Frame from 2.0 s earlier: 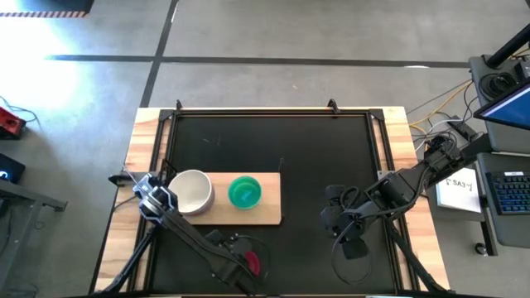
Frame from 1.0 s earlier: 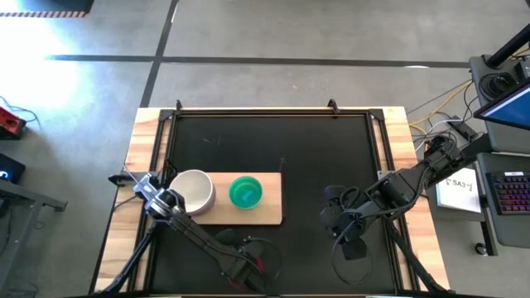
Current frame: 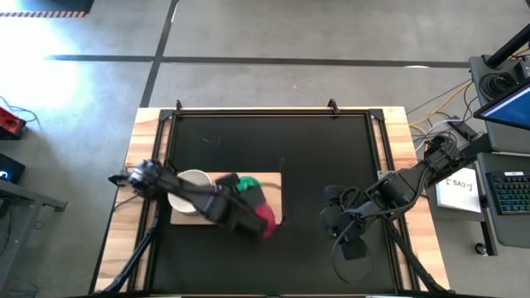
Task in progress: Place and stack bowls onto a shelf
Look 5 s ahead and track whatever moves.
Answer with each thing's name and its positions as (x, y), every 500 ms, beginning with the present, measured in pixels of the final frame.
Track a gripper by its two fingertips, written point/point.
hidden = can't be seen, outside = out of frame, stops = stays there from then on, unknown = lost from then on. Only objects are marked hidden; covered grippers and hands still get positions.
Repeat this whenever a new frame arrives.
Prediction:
red bowl: (257, 221) (244, 194) (244, 190) stops
left gripper: (249, 228)/(260, 212) (242, 204)/(251, 188) (240, 199)/(249, 186) (235, 199)/(247, 182) (217, 199)/(232, 177) (220, 179)/(223, 163) (215, 171)/(214, 156) (204, 170)/(204, 153) (198, 169)/(198, 151) (200, 171)/(199, 152) (203, 173)/(200, 154)

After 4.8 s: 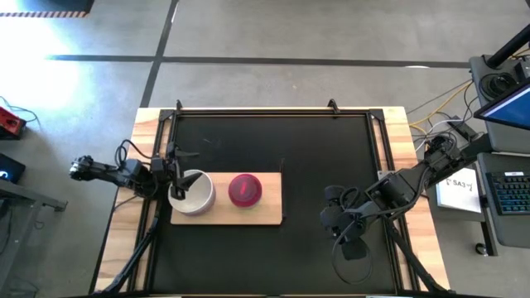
right gripper: (335, 233)/(325, 210) (336, 232)/(326, 210) (336, 232)/(326, 210) (334, 229)/(323, 208) (325, 210)/(312, 194) (335, 175)/(330, 159) (345, 146)/(348, 135) (349, 134)/(354, 125) (351, 129)/(358, 121) stops

